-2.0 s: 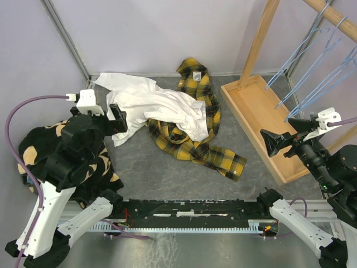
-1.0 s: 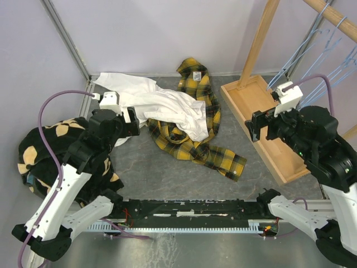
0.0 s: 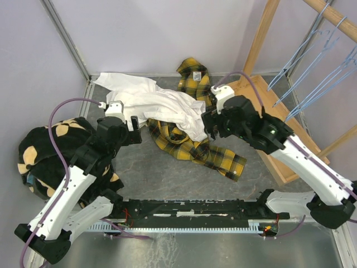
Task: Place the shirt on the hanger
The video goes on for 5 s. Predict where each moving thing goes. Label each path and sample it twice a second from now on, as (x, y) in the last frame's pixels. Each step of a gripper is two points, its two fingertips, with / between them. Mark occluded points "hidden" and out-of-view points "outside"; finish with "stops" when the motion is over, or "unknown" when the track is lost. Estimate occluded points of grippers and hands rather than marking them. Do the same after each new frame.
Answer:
white shirt: (151, 105) (151, 105) (151, 105) (151, 105) (149, 105) (141, 102) (134, 103) (137, 116) stops
robot's left gripper: (118, 132)/(139, 130) (119, 130)/(140, 129) (121, 131)/(141, 130) (125, 132)/(144, 131) (126, 133)/(145, 132) (114, 133)/(133, 129) (110, 135)/(130, 130) (110, 137)/(130, 132) (134, 130)/(153, 129) (152, 108)/(171, 108) (149, 108)/(164, 111)
robot's right gripper: (206, 130)/(225, 119) (203, 137)/(222, 129) (201, 135)/(218, 131) (191, 128)/(204, 126) (197, 138)/(200, 137) (157, 98)/(157, 98) (111, 84)/(111, 84) (138, 107)/(152, 106) (181, 110)/(199, 106) (205, 152)/(222, 148) (206, 154)/(223, 151)

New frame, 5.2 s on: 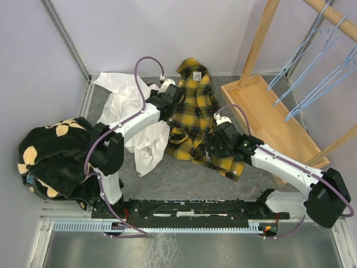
white shirt: (138, 118) (124, 114) (118, 110) (120, 113) (120, 114) (120, 114) (120, 114) (120, 114) (120, 113) (119, 112) (118, 111)
yellow plaid shirt: (194, 124) (190, 122) (188, 122) (188, 122) (188, 122) (188, 122) (188, 122) (188, 122) (189, 125) (187, 131) (187, 131)
robot's left gripper: (148, 108)/(158, 110) (116, 107)/(116, 107) (93, 101)/(97, 99) (94, 117)/(111, 108) (95, 128)/(113, 119) (105, 132)/(123, 125) (111, 132)/(129, 126) (112, 131)/(130, 126) (122, 130)/(139, 126) (136, 142)/(151, 138) (139, 159)/(150, 154)
robot's right gripper: (206, 154)/(223, 151) (205, 155)/(222, 152) (207, 156)/(224, 153) (208, 151)/(226, 148) (205, 129)/(224, 131) (206, 125)/(222, 131) (202, 129)/(210, 133) (204, 112)/(204, 112) (202, 114)/(202, 114) (206, 149)/(221, 145) (204, 150)/(218, 145)

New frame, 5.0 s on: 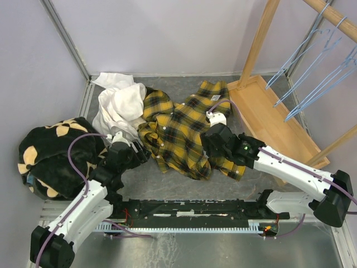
yellow plaid shirt: (187, 131) (187, 131) (186, 130) (184, 130) (174, 126) (147, 115) (140, 117) (152, 131) (151, 136) (151, 137) (149, 134)
robot's left gripper: (138, 158)/(150, 152) (145, 156)/(153, 153) (150, 154)/(154, 152) (149, 140)/(149, 140) (122, 105)/(122, 105) (95, 56)/(95, 56) (111, 28)/(111, 28) (147, 88)/(147, 88) (135, 99)/(135, 99) (126, 101)/(126, 101) (120, 102)/(120, 102)
robot's right gripper: (205, 150)/(219, 145) (204, 151)/(218, 147) (205, 151)/(219, 147) (207, 150)/(221, 146) (209, 148)/(224, 144) (213, 147)/(228, 142) (216, 146)/(231, 141) (217, 146)/(235, 137) (184, 138)/(195, 121) (158, 109)/(163, 92) (140, 108)/(140, 108)

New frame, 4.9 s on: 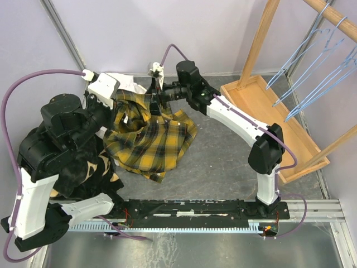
yellow plaid shirt: (150, 137) (149, 126) (175, 145) (186, 159) (185, 163) (185, 163) (185, 163) (185, 161) stops
robot's left gripper: (122, 102)/(122, 102) (114, 94)/(114, 94) (111, 68)/(111, 68) (143, 103)/(143, 103) (154, 109)/(154, 109) (157, 110)/(157, 110) (154, 109)/(157, 111) (131, 122)/(149, 125) (137, 127)/(147, 125) (141, 125)/(141, 125) (137, 124)/(137, 124)
robot's right gripper: (141, 113)/(141, 103) (160, 84)/(160, 84) (177, 81)/(177, 81) (199, 141)/(210, 126) (178, 134)/(192, 120) (155, 123)/(169, 112) (160, 117)/(160, 117) (166, 115)/(166, 115) (167, 118)/(167, 118) (167, 122)/(167, 122) (173, 130)/(187, 122)

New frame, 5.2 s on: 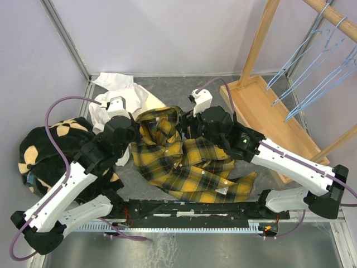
yellow plaid shirt: (184, 160) (185, 159) (185, 159) (185, 157) (171, 133) (155, 112) (152, 123) (165, 151) (166, 160) stops
robot's left gripper: (138, 124)/(138, 124) (138, 124)/(138, 124) (139, 125)/(139, 125) (140, 121)/(140, 121) (125, 83)/(125, 83) (91, 30)/(91, 30) (111, 55)/(111, 55) (145, 124)/(145, 124) (146, 145)/(152, 145) (132, 143)/(147, 141) (122, 135)/(141, 133)
robot's right gripper: (176, 126)/(191, 118) (175, 119)/(190, 111) (182, 115)/(182, 115) (177, 114)/(177, 114) (173, 79)/(173, 79) (175, 32)/(175, 32) (183, 52)/(183, 52) (187, 119)/(187, 119) (189, 145)/(198, 139) (196, 149)/(214, 141) (204, 150)/(223, 143)

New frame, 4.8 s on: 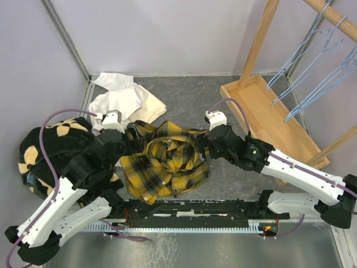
wooden rack with blue hangers: (287, 103) (287, 103) (287, 103) (287, 103) (287, 103) (287, 103) (287, 103) (287, 103) (285, 100) (279, 94) (270, 94)
robot's left gripper: (126, 140)/(144, 138) (121, 127)/(140, 125) (125, 128)/(144, 126) (128, 130)/(146, 130) (128, 133)/(146, 133) (127, 137)/(145, 137) (129, 138)/(147, 139) (131, 139)/(149, 139) (134, 137)/(151, 138) (134, 138)/(151, 139) (135, 140)/(152, 140)
robot's right gripper: (199, 150)/(218, 143) (213, 148)/(231, 141) (216, 129)/(234, 124) (214, 122)/(230, 117) (218, 117)/(232, 114) (225, 111)/(240, 106) (232, 116)/(245, 111) (235, 116)/(241, 114) (237, 116)/(239, 116) (227, 111)/(229, 110) (222, 114)/(224, 112)

